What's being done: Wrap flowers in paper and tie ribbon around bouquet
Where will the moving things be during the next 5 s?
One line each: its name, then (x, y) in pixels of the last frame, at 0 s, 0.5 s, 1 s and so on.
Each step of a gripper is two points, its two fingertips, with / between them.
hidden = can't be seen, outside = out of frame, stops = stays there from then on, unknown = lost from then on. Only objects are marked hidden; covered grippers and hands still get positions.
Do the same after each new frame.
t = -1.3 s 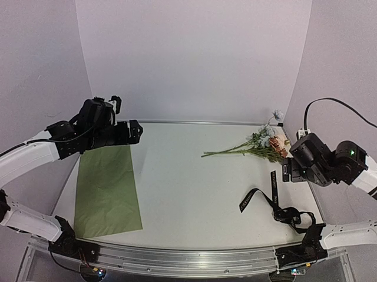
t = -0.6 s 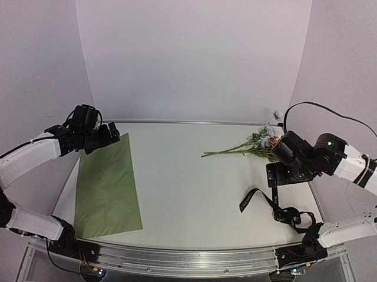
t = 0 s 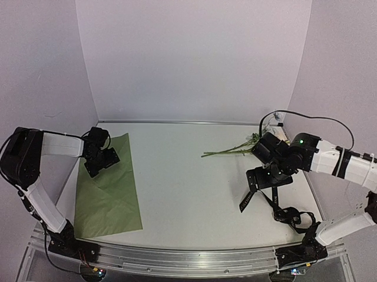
green and tan wrapping paper: (107, 189) (119, 189) (131, 188) (140, 188) (140, 188) (140, 188) (139, 188) (138, 187) (139, 187) (138, 183) (121, 176)
left gripper: (118, 160)/(93, 176) (120, 157)/(94, 174) (122, 153)/(95, 172) (123, 153)/(97, 173) (120, 169)/(103, 182) (121, 168)/(110, 176) (120, 168)/(110, 174) (121, 166)/(112, 172) (121, 165)/(116, 168) (118, 155)/(117, 157) (122, 137)/(120, 139)
right gripper: (252, 190)/(274, 186) (235, 190)/(257, 188) (217, 190)/(241, 191) (199, 190)/(223, 193) (174, 189)/(194, 197) (163, 184)/(180, 193) (158, 181)/(173, 190) (155, 180)/(171, 189) (154, 178)/(172, 188) (152, 176)/(172, 187) (149, 175)/(168, 184)

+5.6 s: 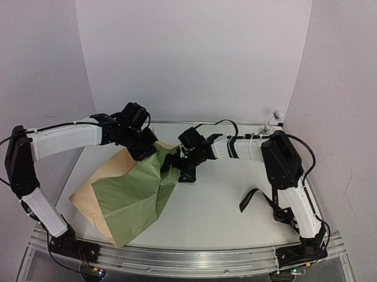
green and tan wrapping paper: (128, 192) (148, 194) (156, 188) (155, 191) (153, 193) (150, 192) (151, 185) (153, 179) (150, 178) stops
left gripper: (157, 149)/(155, 152) (157, 144)/(154, 147) (160, 140)/(157, 143) (144, 136)/(139, 145) (134, 138)/(127, 151) (145, 162)/(137, 174) (136, 162)/(129, 175) (126, 160)/(120, 173) (136, 150)/(128, 161) (157, 151)/(144, 162) (171, 169)/(149, 192)
right gripper: (162, 172)/(179, 182) (182, 159)/(201, 168) (161, 173)/(176, 175) (171, 174)/(180, 178) (178, 175)/(182, 180) (176, 171)/(180, 176) (188, 183)/(193, 189) (202, 196)/(207, 204) (217, 188)/(230, 195) (227, 181)/(246, 187) (222, 179)/(242, 185)

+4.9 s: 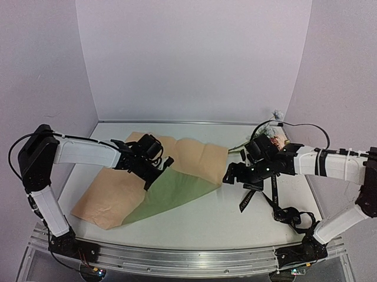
green and tan wrapping paper: (148, 177) (151, 185) (153, 185) stops
bunch of artificial flowers: (262, 147) (262, 147) (262, 147) (262, 147) (262, 147) (262, 147) (262, 147) (262, 147) (265, 149) (268, 152) (267, 156)
left gripper: (173, 160)/(147, 189) (166, 202)/(157, 204) (150, 190)/(140, 194) (134, 178)/(124, 184) (129, 165)/(118, 173) (132, 153)/(118, 160) (166, 161)/(150, 164) (169, 170)/(154, 171) (166, 174)/(152, 175) (165, 179)/(151, 180) (167, 187)/(154, 187)
right gripper: (224, 182)/(244, 187) (212, 169)/(232, 175) (211, 179)/(229, 185) (210, 189)/(225, 195) (213, 186)/(228, 193) (219, 174)/(235, 182) (234, 139)/(249, 149) (226, 130)/(241, 142) (230, 139)/(243, 150) (235, 149)/(247, 158) (242, 159)/(258, 167)

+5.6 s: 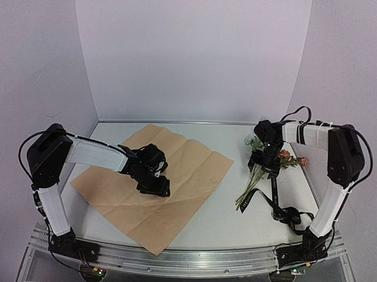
green and tan wrapping paper: (153, 184) (152, 186) (151, 186) (151, 186) (156, 185) (164, 183) (172, 184) (182, 185) (190, 186) stops
bunch of artificial flowers: (266, 161) (266, 160) (264, 157) (261, 145) (260, 136) (258, 131) (240, 132) (215, 136) (193, 139) (191, 142) (188, 147)
left gripper: (168, 196)/(158, 194) (154, 194)/(142, 195) (116, 181)/(99, 190) (91, 180)/(73, 196) (89, 183)/(78, 195) (94, 185)/(89, 190) (101, 185)/(99, 188) (110, 184)/(108, 186) (117, 183)/(115, 185) stops
right gripper: (250, 170)/(269, 178) (247, 172)/(263, 177) (251, 172)/(259, 175) (254, 164)/(259, 166) (254, 158)/(258, 159) (253, 154)/(257, 155) (236, 155)/(240, 156) (212, 157)/(216, 158) (191, 160)/(196, 161) (189, 163)/(194, 164) (185, 164)/(198, 167)

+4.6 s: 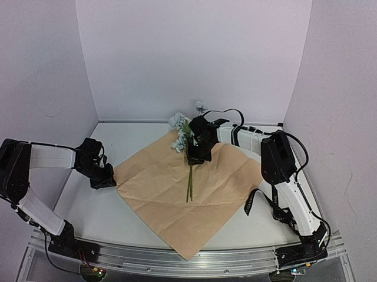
green and tan wrapping paper: (189, 187) (188, 187) (187, 187) (187, 187) (187, 187) (187, 187) (186, 186) (185, 178) (184, 173) stops
left gripper: (116, 183)/(114, 186) (115, 182)/(112, 185) (117, 180)/(107, 186) (120, 174)/(107, 182) (119, 174)/(105, 183) (118, 172)/(105, 180) (117, 166)/(105, 175) (119, 161)/(106, 169) (126, 161)/(115, 169) (135, 165)/(129, 171) (143, 175)/(140, 180)
right gripper: (189, 164)/(193, 164) (186, 163)/(201, 167) (195, 166)/(210, 172) (199, 226)/(210, 235) (185, 254)/(198, 265) (179, 249)/(185, 259) (181, 241)/(185, 245) (182, 210)/(185, 212) (180, 187)/(183, 189) (178, 176)/(182, 178) (179, 173)/(182, 174)

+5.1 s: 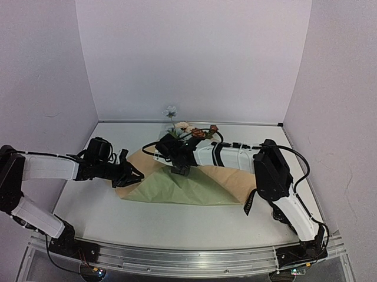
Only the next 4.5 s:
left gripper: (144, 176)/(141, 181) (145, 192)/(143, 195) (143, 193)/(141, 195) (142, 193)/(141, 195) (142, 193)/(140, 195) (140, 193)/(138, 195) (137, 193)/(135, 196) (133, 194)/(131, 196) (130, 195)/(127, 197) (127, 197)/(124, 199)
right gripper: (179, 173)/(183, 174) (179, 173)/(183, 175) (206, 163)/(214, 169) (226, 194)/(236, 194) (224, 199)/(234, 198) (222, 196)/(227, 195) (223, 193)/(225, 192) (228, 193)/(235, 192) (241, 196)/(257, 196) (255, 198)/(274, 199)

